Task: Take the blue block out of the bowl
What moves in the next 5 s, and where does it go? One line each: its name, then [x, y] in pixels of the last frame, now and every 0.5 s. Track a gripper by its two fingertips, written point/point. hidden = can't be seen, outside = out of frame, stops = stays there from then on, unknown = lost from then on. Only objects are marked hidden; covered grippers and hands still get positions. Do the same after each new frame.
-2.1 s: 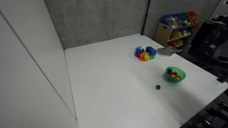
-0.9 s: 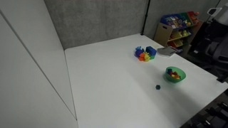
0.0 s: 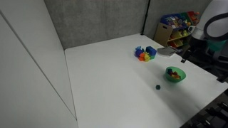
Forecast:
blue block: [170, 71] [170, 71] [170, 71] [170, 71] [171, 72] stops
gripper: [189, 57]/[183, 63] [183, 60]/[176, 66] [179, 64]/[172, 69] [176, 68]/[168, 71] [174, 67]/[166, 70] [175, 66]/[166, 68] [176, 64]/[167, 66] [179, 71]/[170, 73] [178, 74]/[169, 76] [177, 73]/[168, 76] [177, 70]/[169, 73]

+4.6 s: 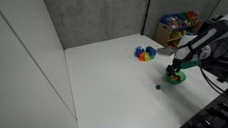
gripper: [177, 73]/[168, 75] [177, 70]/[169, 73] [178, 69]/[170, 72] [178, 69]/[170, 71] [180, 68]/[172, 70] [181, 72]/[172, 74] [181, 75]/[172, 76] [182, 74]/[172, 75] [179, 71]/[170, 72] [176, 69]/[168, 71] [172, 70]/[169, 71]

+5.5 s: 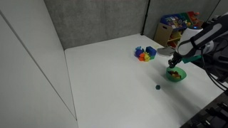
blue block: [172, 66] [169, 72] [167, 78] [165, 84] [164, 87] [162, 87] [160, 86] stops
gripper: [173, 67]/[171, 68] [172, 66]/[169, 67] [166, 76]/[164, 77] [166, 83]/[165, 85] [166, 86]/[164, 88] [164, 86]/[163, 88] [162, 85]/[161, 87] [162, 82]/[159, 87] [163, 75]/[159, 81] [171, 67]/[165, 73] [182, 63]/[174, 68]

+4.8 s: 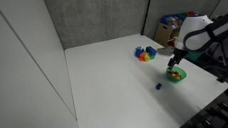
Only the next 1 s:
gripper: [177, 64]/[171, 69] [188, 60]/[179, 65] [197, 49]/[187, 53]

